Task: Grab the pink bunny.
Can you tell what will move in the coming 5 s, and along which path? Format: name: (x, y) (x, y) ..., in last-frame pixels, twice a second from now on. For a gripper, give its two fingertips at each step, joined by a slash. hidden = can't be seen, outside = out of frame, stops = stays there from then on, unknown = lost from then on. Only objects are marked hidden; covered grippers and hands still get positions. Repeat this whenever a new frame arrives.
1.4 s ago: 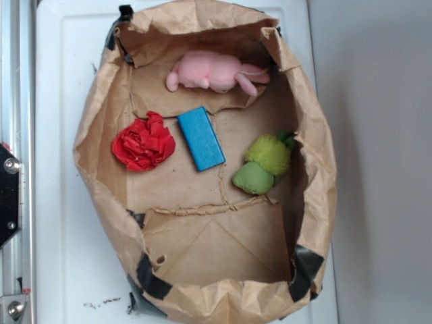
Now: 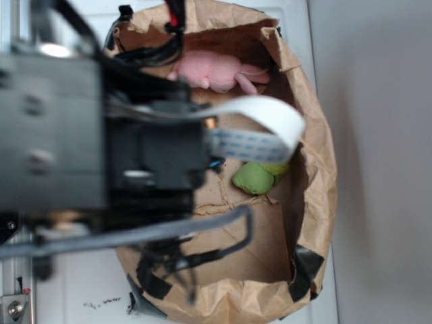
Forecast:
pink plush bunny: (216, 72) (216, 72) (216, 72) (216, 72) (216, 72) (216, 72) (216, 72) hidden hidden hidden (200, 73)
black robot gripper: (162, 250)/(165, 148) (186, 202)/(192, 103) (202, 170)/(209, 72) (206, 158)/(212, 64) (210, 144)/(215, 55) (213, 130)/(218, 46) (225, 120)/(229, 45) (236, 111)/(238, 48) (240, 98)/(243, 58) (237, 91)/(240, 63) (216, 95)/(219, 61)

